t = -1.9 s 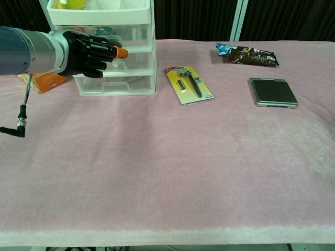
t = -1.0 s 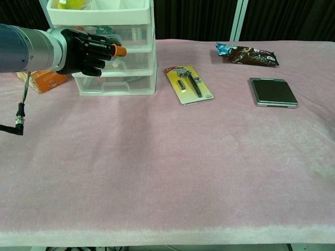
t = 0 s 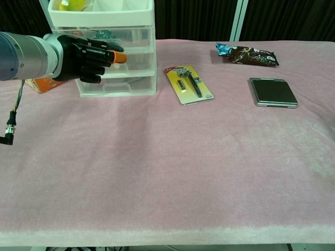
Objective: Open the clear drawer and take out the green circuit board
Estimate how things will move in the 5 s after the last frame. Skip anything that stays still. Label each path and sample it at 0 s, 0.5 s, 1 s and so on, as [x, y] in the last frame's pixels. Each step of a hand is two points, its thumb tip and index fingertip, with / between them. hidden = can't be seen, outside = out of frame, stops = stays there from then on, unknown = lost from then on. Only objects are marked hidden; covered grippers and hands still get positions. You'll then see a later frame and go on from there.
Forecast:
clear plastic drawer: [105, 39] [102, 43] [102, 43] [102, 43] [102, 43] [100, 45] [98, 51] [95, 56] stops
green circuit-board-like toy tank: [104, 37] [100, 43] [100, 43] [100, 43] [100, 43] [99, 45] [97, 51] [94, 59] stops
robot hand: [126, 59]/[123, 50] [111, 68]/[113, 59] [92, 79]/[99, 58] [83, 45]/[94, 15] [81, 52]/[90, 31] [78, 57]/[86, 42] [70, 60]/[80, 48] [62, 70]/[75, 58] [62, 65]/[76, 47] [60, 28]/[66, 3] [69, 43]/[75, 21]

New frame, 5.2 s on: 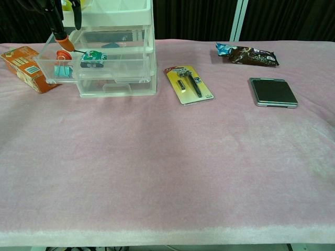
green circuit-board-like toy tank: [94, 59] [94, 59] [95, 60] [95, 60] [93, 61] [92, 62] [91, 57] [90, 37] [68, 24] [29, 68] [30, 126]
robot hand: [73, 50]/[78, 28] [84, 64]/[90, 44] [88, 68]/[95, 51] [92, 68]/[98, 50] [90, 66]/[95, 52] [90, 66]/[94, 53] [89, 60]/[93, 48] [87, 38]/[92, 25] [62, 26]/[70, 11] [20, 72]/[33, 55] [22, 130]/[34, 114]

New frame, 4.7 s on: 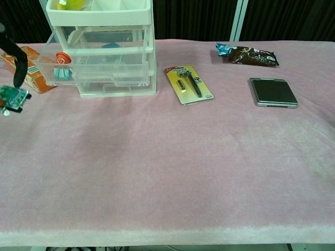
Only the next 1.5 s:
green circuit-board-like toy tank: [13, 99] [42, 144] [46, 152] [47, 157]
robot hand: [2, 103]/[17, 86] [35, 149]/[46, 133] [39, 156]/[49, 142] [36, 164]/[51, 140]

